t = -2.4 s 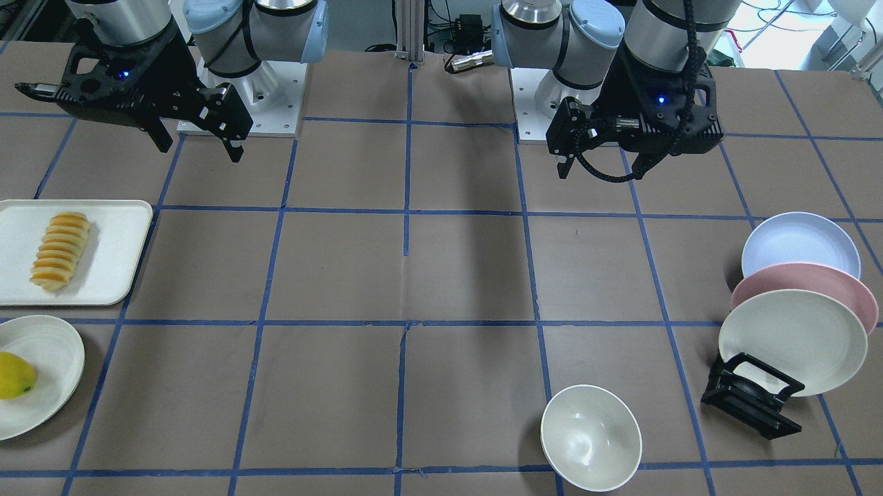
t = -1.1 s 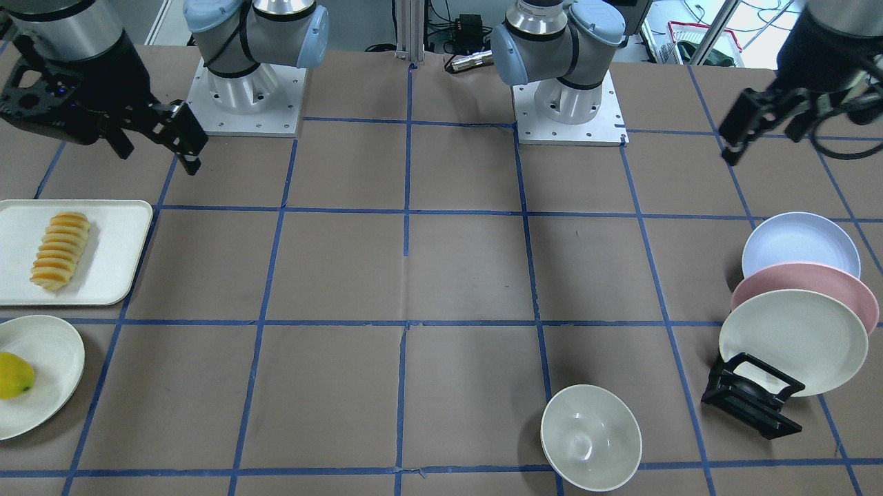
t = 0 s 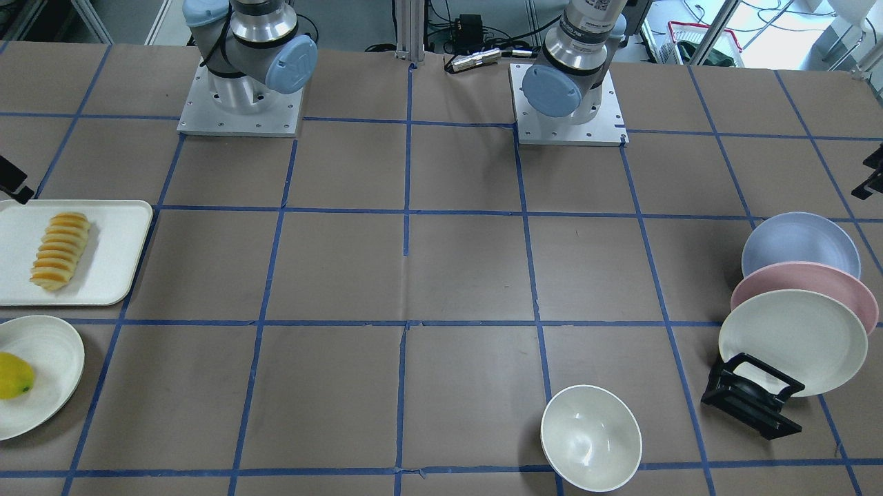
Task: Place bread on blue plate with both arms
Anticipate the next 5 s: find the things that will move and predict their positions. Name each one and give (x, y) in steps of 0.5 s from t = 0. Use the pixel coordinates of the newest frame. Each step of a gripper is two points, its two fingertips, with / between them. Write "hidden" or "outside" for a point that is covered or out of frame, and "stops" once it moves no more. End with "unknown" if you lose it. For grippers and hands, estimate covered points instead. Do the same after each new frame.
ridged yellow bread: (61, 251) (61, 251) (61, 251) (61, 251) (61, 251) (61, 251) (61, 251) (61, 251) (55, 249) (47, 247) (41, 246)
blue plate: (802, 256) (802, 256) (802, 256) (802, 257) (802, 257) (803, 258) (801, 239) (799, 214) (713, 230) (607, 254) (501, 280)
robot's left gripper: (865, 170)/(855, 198) (855, 187)/(844, 216) (846, 202)/(835, 230) (835, 210)/(823, 236) (827, 227)/(824, 234) (827, 231)/(827, 231) (835, 226)/(835, 226) (837, 186)/(837, 186) (803, 174)/(803, 174) (692, 197)/(692, 197) (555, 257)/(555, 257)
robot's right gripper: (19, 201)/outside (11, 220)/outside (16, 240)/outside (46, 241)/outside (66, 248)/(14, 238) (74, 252)/(25, 244) (77, 256)/(28, 249) (78, 255)/(30, 248) (77, 254)/(35, 248) (57, 251)/(49, 250) (46, 248)/(38, 247)

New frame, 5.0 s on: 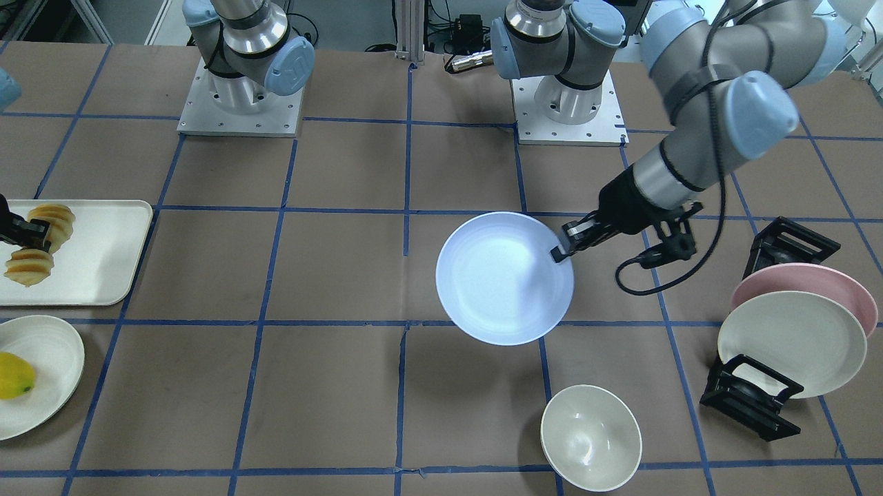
ridged yellow bread: (40, 245) (75, 253) (158, 259) (246, 264) (330, 283) (389, 303) (396, 310) stops
blue plate: (505, 278) (418, 307) (401, 314) (393, 318) stops
robot's left gripper: (559, 254)/(559, 254) (468, 289)/(468, 289) (442, 295)/(442, 295) (469, 300)/(446, 306) (564, 265)/(510, 266) (627, 188)/(560, 183) (633, 170)/(565, 164) stops
robot's right gripper: (46, 248)/(38, 247) (76, 257)/(69, 257) (174, 263)/(167, 262) (264, 266)/(258, 266) (341, 287)/(335, 287) (392, 303)/(386, 302) (406, 311)/(401, 310) (400, 309)/(395, 308) (408, 312)/(388, 307) (418, 314)/(376, 303) (381, 309)/(329, 293)

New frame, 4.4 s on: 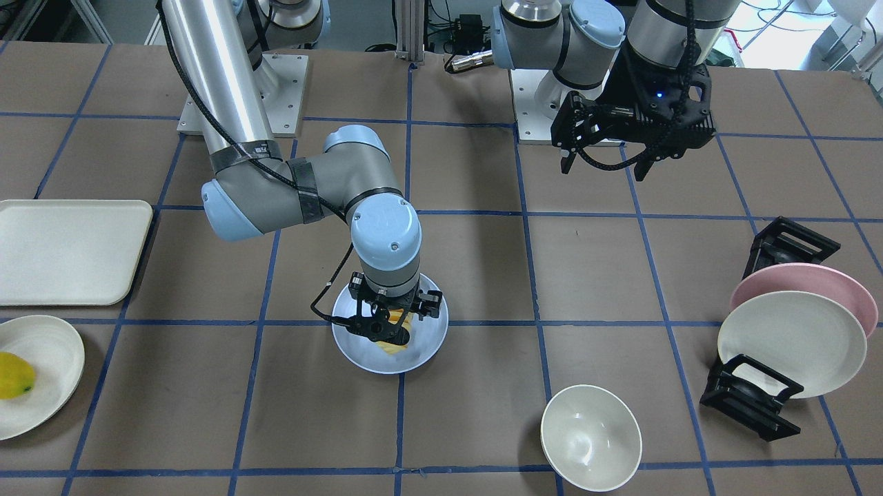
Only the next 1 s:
robot's right gripper: (418, 313)/(376, 303) (396, 312)/(345, 298) (286, 275)/(226, 259)

